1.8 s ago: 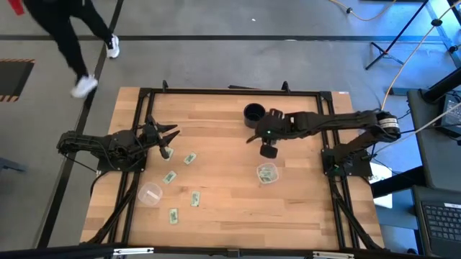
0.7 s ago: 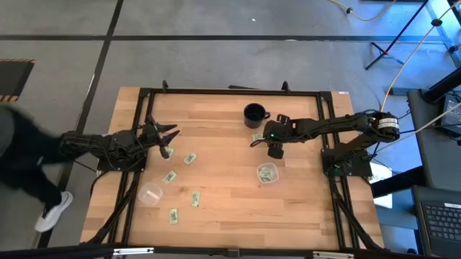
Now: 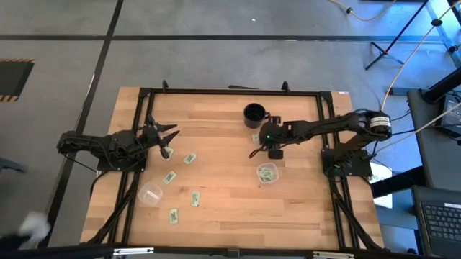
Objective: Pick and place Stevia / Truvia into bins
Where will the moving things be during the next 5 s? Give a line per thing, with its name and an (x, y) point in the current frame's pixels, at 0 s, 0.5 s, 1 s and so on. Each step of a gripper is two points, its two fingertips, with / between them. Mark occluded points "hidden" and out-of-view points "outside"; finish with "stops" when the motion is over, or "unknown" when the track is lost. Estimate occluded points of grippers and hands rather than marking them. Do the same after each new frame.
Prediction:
robot's right gripper: (266, 142)/(266, 134) (263, 143)/(262, 135) (264, 141)/(263, 133) (264, 143)/(263, 135) (264, 142)/(263, 137) (264, 142)/(264, 139) (264, 140)/(264, 140) (265, 139)/(265, 139) (269, 170)/(269, 170) (269, 178)/(269, 178) (268, 176)/(268, 175)

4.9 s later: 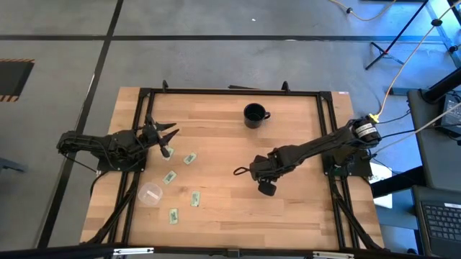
robot's left gripper: (176, 124)/(179, 129) (176, 124)/(179, 129) (176, 124)/(179, 129) (184, 132)/(185, 140) (196, 156)/(195, 163) (191, 160)/(190, 167) (189, 161)/(188, 167) (188, 163)/(188, 166) (193, 164)/(193, 165) (194, 169)/(194, 169) (177, 181)/(177, 181)
robot's right gripper: (268, 176)/(268, 175) (273, 173)/(274, 169) (278, 148)/(280, 143) (283, 137)/(284, 133) stops

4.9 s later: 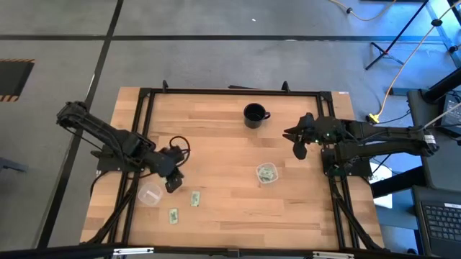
robot's left gripper: (183, 176)/(183, 176) (153, 186)/(153, 186) (154, 188)/(154, 188) (152, 190)/(153, 190) (161, 180)/(165, 184) (210, 190)/(210, 199) (207, 200)/(208, 209) (182, 221)/(186, 227) (175, 220)/(179, 226) (173, 220)/(177, 226) (174, 221)/(176, 224)

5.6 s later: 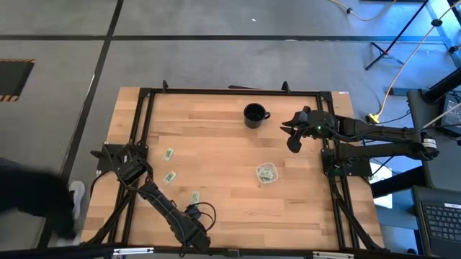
robot's left gripper: (175, 221)/(175, 222) (175, 222)/(175, 222) (178, 217)/(178, 217) (176, 216)/(176, 216) (168, 204)/(168, 205) (145, 196)/(145, 196) (148, 195)/(148, 195) (150, 193)/(150, 193) (150, 193)/(152, 195) (160, 184)/(164, 187) (171, 163)/(175, 170)

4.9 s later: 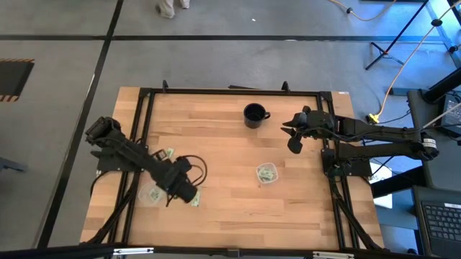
robot's left gripper: (168, 168)/(172, 174) (177, 163)/(182, 168) (176, 171)/(181, 175) (170, 168)/(175, 173) (172, 172)/(177, 175) (174, 172)/(178, 176) (173, 169)/(178, 173) (174, 173)/(179, 177) (175, 175)/(178, 178) stops

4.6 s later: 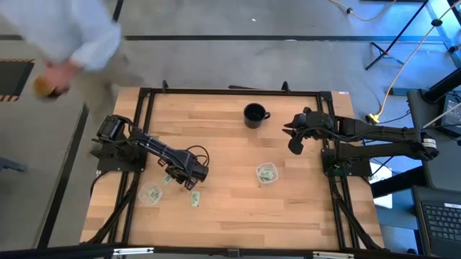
robot's left gripper: (174, 176)/(177, 179) (176, 177)/(177, 178) (176, 177)/(176, 177) (178, 177)/(178, 177) (181, 175)/(181, 175) (158, 195)/(158, 195) (154, 189)/(154, 189) (154, 187)/(154, 187) (155, 188)/(155, 188) (154, 188)/(155, 188) (162, 182)/(166, 186)

